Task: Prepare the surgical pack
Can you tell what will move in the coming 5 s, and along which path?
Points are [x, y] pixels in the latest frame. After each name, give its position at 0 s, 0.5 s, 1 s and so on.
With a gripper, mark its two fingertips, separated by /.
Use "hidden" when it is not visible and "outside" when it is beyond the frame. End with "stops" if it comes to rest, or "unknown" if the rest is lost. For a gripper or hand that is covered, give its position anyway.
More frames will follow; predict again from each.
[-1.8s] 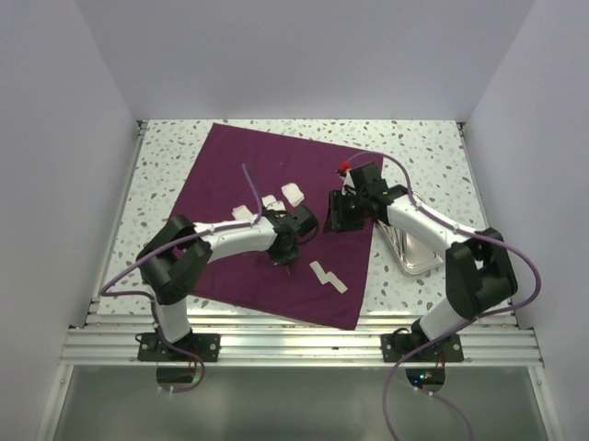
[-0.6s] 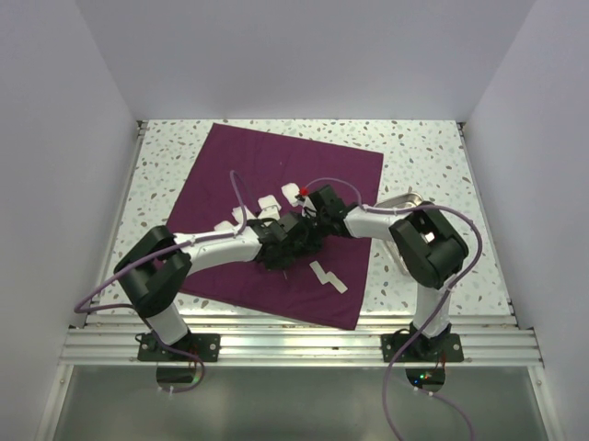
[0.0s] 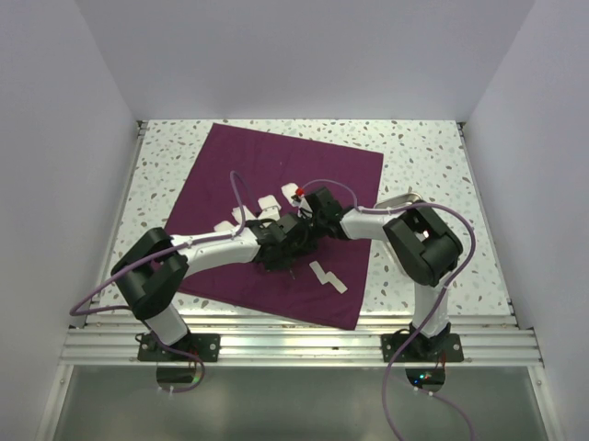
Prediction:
robot's left gripper: [283, 265]/[283, 265] [276, 266]/[276, 266] [278, 266]/[278, 266] [282, 266]/[282, 266] [283, 265]/[283, 265] [268, 253]/[271, 252] [235, 254]/[247, 249] [233, 257]/[245, 252] [233, 258]/[245, 254] stops
robot's right gripper: [277, 255]/[285, 256] [275, 257]/[283, 258] [275, 257]/[283, 258] [277, 257]/[282, 258] [280, 260]/[280, 260] [280, 258]/[288, 257] [282, 264]/[290, 258] [289, 264]/[295, 259] [291, 266]/[296, 261] [292, 265]/[292, 265] [295, 267]/[296, 267]

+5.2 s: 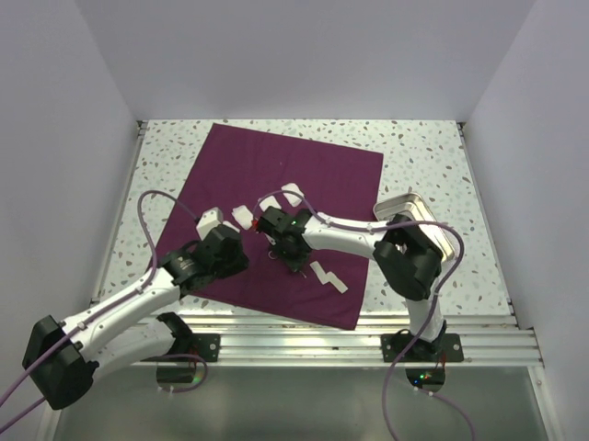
steel ring-handled forceps: [284, 259] [275, 268] [275, 268] [275, 268] [275, 268] [275, 268] [278, 270] stops
robot's left gripper: [235, 263]/[246, 259] [240, 264]/[252, 260] [257, 280]/[268, 274] [262, 275]/[270, 268] [256, 273]/[264, 266] [257, 269]/[265, 262] [259, 267]/[267, 261] [261, 264]/[268, 259] [262, 262]/[266, 259] [261, 266]/[264, 265] [261, 267]/[267, 264]
robot's right gripper: [297, 267]/[297, 267] [296, 260]/[296, 260] [304, 261]/[304, 261] [292, 261]/[292, 261] [284, 261]/[284, 261] [283, 264]/[283, 264] [279, 268]/[279, 268] stops

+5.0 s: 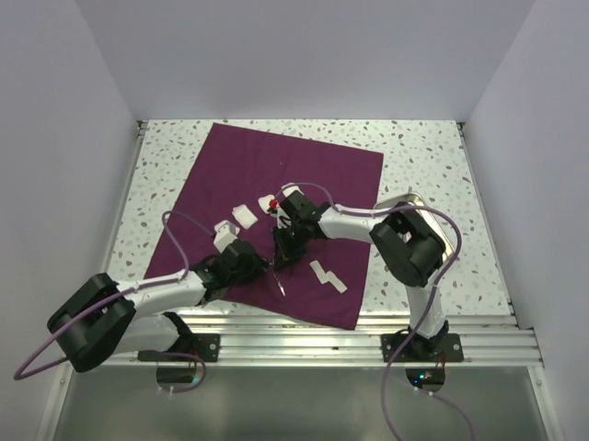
steel ring-handled forceps: [274, 273] [274, 273] [274, 273] [275, 272] [275, 272] [275, 273] [275, 274] [276, 275] [293, 261] [325, 234] [383, 233]
robot's left gripper: [261, 267]/[267, 264] [260, 272]/[266, 268] [275, 279]/[282, 276] [275, 283]/[282, 279] [281, 281]/[282, 280] [279, 283]/[279, 282] [277, 282]/[278, 282] [279, 281]/[280, 281] [282, 281]/[282, 281] [272, 261]/[291, 257] [265, 250]/[282, 248]
robot's right gripper: [276, 269]/[276, 269] [275, 268]/[276, 268] [310, 239]/[321, 237] [324, 241]/[336, 239] [325, 238]/[337, 236] [321, 247]/[331, 246] [296, 256]/[305, 256] [281, 264]/[293, 266] [275, 274]/[275, 274] [319, 232]/[319, 232] [402, 220]/[402, 220]

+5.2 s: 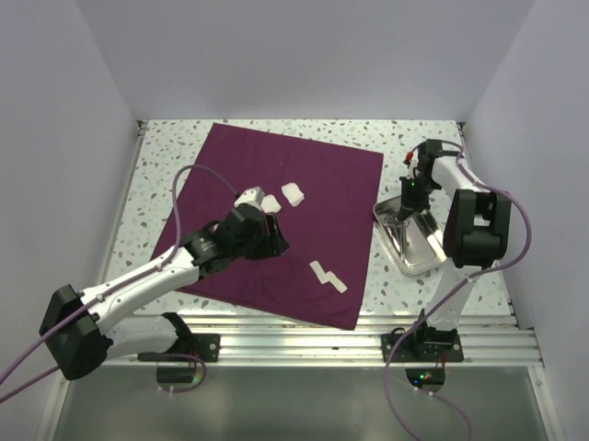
white gauze pad: hidden [226, 232] [226, 232] [226, 232] [226, 232] [226, 231] [226, 230] [226, 226] [231, 217] [242, 214] [244, 214]
robot's left gripper: [269, 247]/[287, 244] [257, 227]/[276, 222] [224, 216]/[237, 209] [216, 227]/[224, 222] [216, 230]/[224, 225] [215, 232]/[223, 227] [216, 230]/[219, 228] [215, 226]/[215, 226] [222, 211]/[222, 211] [234, 209]/[234, 209] [238, 209]/[238, 209]
robot's right gripper: [400, 219]/[400, 219] [395, 212]/[414, 214] [327, 199]/[345, 200] [315, 212]/[331, 212] [314, 213]/[330, 213] stops

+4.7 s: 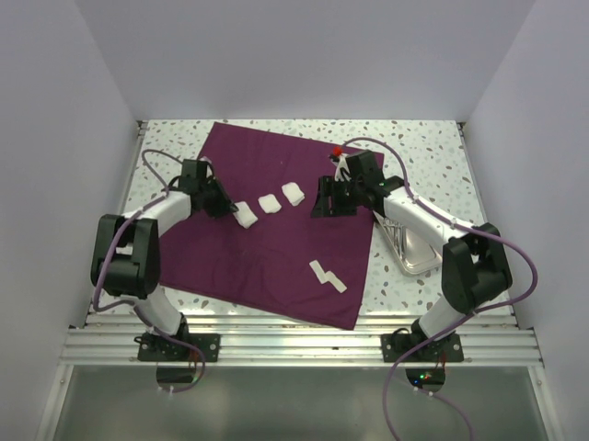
white gauze pad: [244, 214] [245, 215] [245, 215] [245, 215] [245, 215] [246, 215] [245, 216] [253, 216] [268, 216] [271, 224] [274, 233]
white gauze pad: [245, 217] [245, 217] [245, 217] [245, 217] [245, 217] [245, 217] [245, 217] [253, 217] [268, 218] [271, 226] [274, 235]
robot's left gripper: [236, 208]/[236, 208] [238, 209]/[238, 209] [235, 210]/[238, 208] [230, 207]/[237, 202] [230, 213]/[238, 207] [235, 213]/[241, 209] [238, 212]/[238, 212] [238, 200]/[238, 200] [264, 207]/[264, 207] [268, 218]/[268, 218] [270, 225]/[270, 225]
robot's right gripper: [312, 215]/[327, 214] [312, 215]/[327, 214] [312, 215]/[327, 214] [312, 215]/[327, 214] [312, 216]/[327, 215] [312, 216]/[327, 215] [311, 218]/[327, 218] [303, 222]/[319, 219] [281, 231]/[291, 221] [279, 231]/[286, 220] [274, 238]/[280, 229]

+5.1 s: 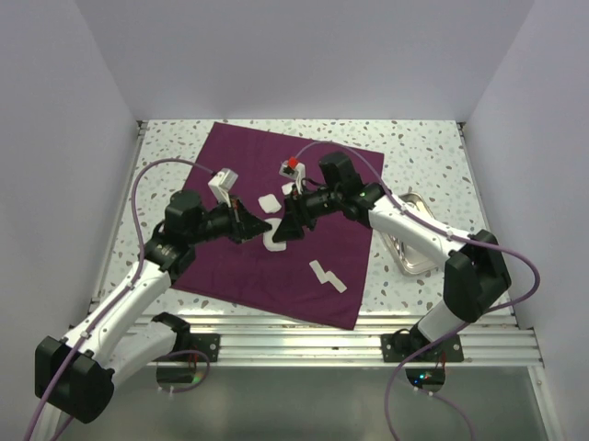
white gauze pad: [274, 234] [274, 236] [305, 221] [344, 208] [374, 205] [389, 208] [392, 214] stops
white gauze pad: [274, 236] [274, 237] [305, 222] [344, 209] [374, 207] [389, 210] [392, 215] stops
robot's left gripper: [271, 225]/[271, 225] [271, 226]/[271, 226] [261, 215]/[270, 217] [258, 220]/[269, 221] [261, 224]/[272, 225] [263, 226]/[273, 226] [262, 226]/[273, 226] [259, 217]/[273, 216] [264, 216]/[278, 210] [268, 205]/[280, 198] [243, 201]/[257, 194]
robot's right gripper: [273, 239]/[279, 229] [274, 234]/[275, 232] [284, 228]/[285, 228] [394, 197]/[395, 197] [392, 199]/[392, 199] [393, 203]/[393, 203] [392, 217]/[392, 217] [397, 209]/[409, 219] [375, 198]/[391, 204] [332, 195]/[346, 199] [278, 196]/[289, 202]

